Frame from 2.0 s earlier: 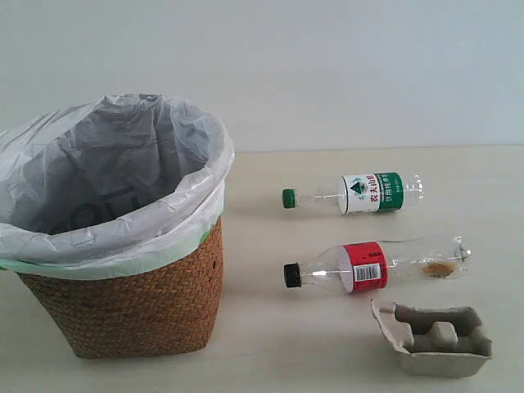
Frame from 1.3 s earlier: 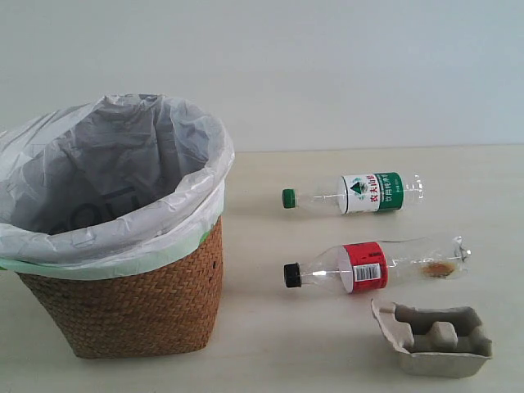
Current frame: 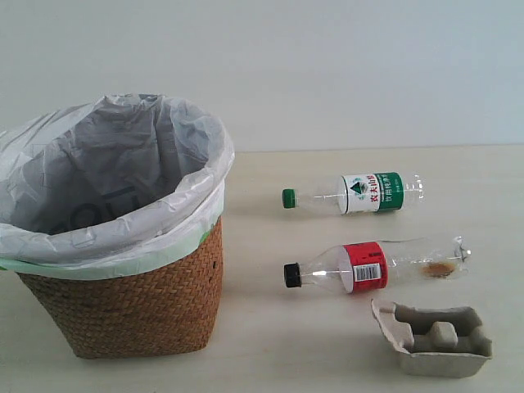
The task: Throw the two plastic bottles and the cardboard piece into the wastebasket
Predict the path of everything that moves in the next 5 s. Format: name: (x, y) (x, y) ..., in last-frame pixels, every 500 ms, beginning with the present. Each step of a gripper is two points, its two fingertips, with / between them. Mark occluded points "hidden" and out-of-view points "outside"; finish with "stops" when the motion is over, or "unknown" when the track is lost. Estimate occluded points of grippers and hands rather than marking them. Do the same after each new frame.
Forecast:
robot's right gripper: outside outside (503, 195)/(518, 181) (450, 289)/(464, 239) (462, 301)/(462, 245) (449, 342)/(453, 286) (438, 346)/(444, 291) (429, 369)/(437, 317) (416, 376)/(429, 326) (419, 388)/(431, 338) (421, 370)/(429, 339)

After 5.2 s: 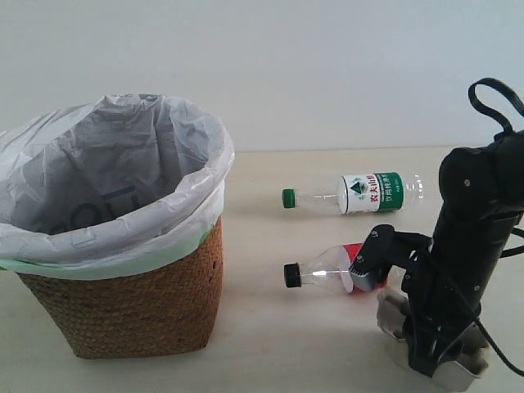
grey cardboard tray piece: (432, 340) (420, 288) (404, 192) (434, 133) (522, 141) (390, 145) hidden hidden hidden hidden hidden
robot's right gripper: (419, 370)/(429, 339) (389, 316)/(411, 293) (358, 179)/(395, 176) (408, 146)/(450, 142) (522, 167)/outside (351, 148)/(389, 153) (246, 27)/(313, 49) (431, 49)/(497, 43) (481, 161)/(485, 159) (435, 236)/(463, 208) (427, 256)/(436, 222)

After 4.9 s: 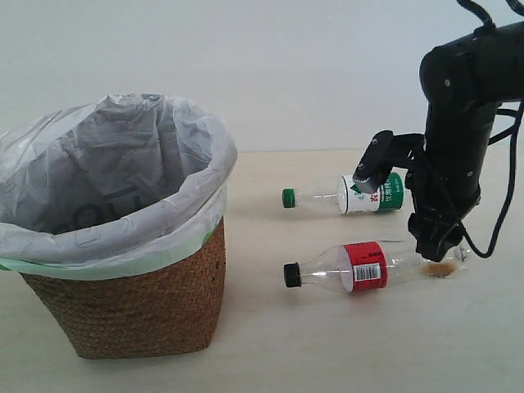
red-label cola bottle: (379, 264) (378, 258) (368, 260) (365, 263) (359, 256) (351, 198) (353, 113) hidden hidden hidden (469, 86)
robot's right gripper: (431, 256)/(441, 222) (421, 271)/(427, 237) (393, 299)/(405, 270) (379, 301)/(395, 274) (388, 309)/(401, 285) (347, 241)/(372, 226) (328, 166)/(364, 157) (503, 131)/outside outside (482, 159)/outside (421, 129)/(463, 136)

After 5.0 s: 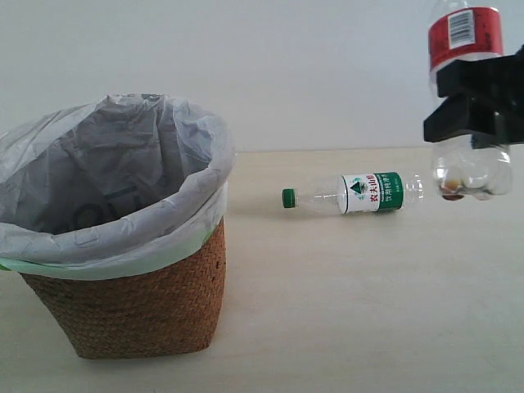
red-label cola bottle: (469, 86) (481, 120) (418, 127) (295, 162) (173, 197) (99, 219) stops
green-cap water bottle: (355, 193) (355, 193) (355, 193) (355, 193) (355, 193) (354, 193) (351, 191) (333, 190) (325, 190) (316, 166) (335, 148)
robot's right gripper: (421, 129)/(463, 136) (470, 176)/(517, 171) (364, 159)/(404, 160) outside (315, 58)/(370, 51) (376, 166)/(412, 148) (377, 207)/(389, 178) (354, 212)/(360, 181) (343, 219)/(352, 192) (328, 209)/(350, 189) (317, 162)/(352, 154)

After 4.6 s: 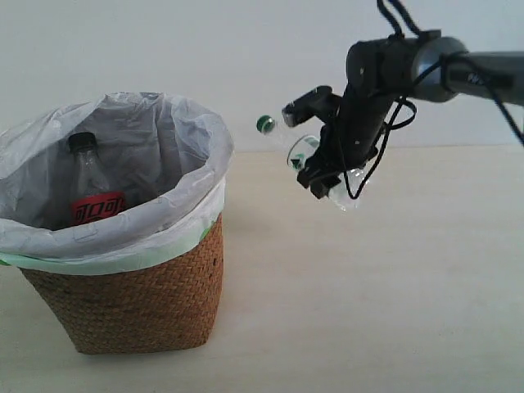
green-cap water bottle: (314, 160) (341, 145) (368, 129) (388, 118) (377, 121) (366, 125) (360, 119) (374, 76) (375, 82) (404, 116) (362, 79)
robot's right gripper: (317, 192)/(342, 174) (327, 169)/(365, 162) (367, 143)/(415, 138) (353, 182)/(400, 170) (340, 172)/(390, 157) (338, 186)/(387, 169) (318, 189)/(366, 175) (367, 130)/(417, 127) (350, 96)/(401, 92) (399, 164)/(451, 149) (411, 164)/(465, 154)

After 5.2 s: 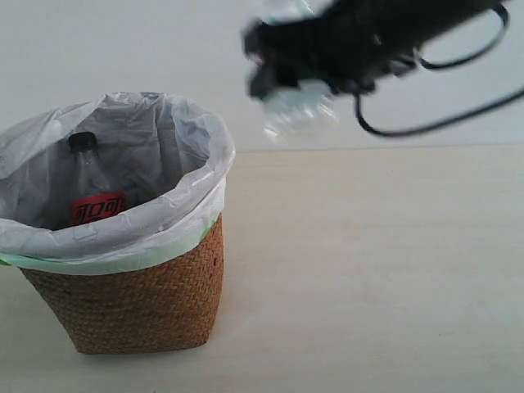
green-cap water bottle: (288, 49) (135, 184) (140, 187) (142, 188) stops
robot's right gripper: (233, 69)/(283, 77) outside (309, 28)/(313, 28) (361, 81)/(361, 81) (488, 218)/(488, 218) (492, 216)/(493, 216) outside outside outside outside outside

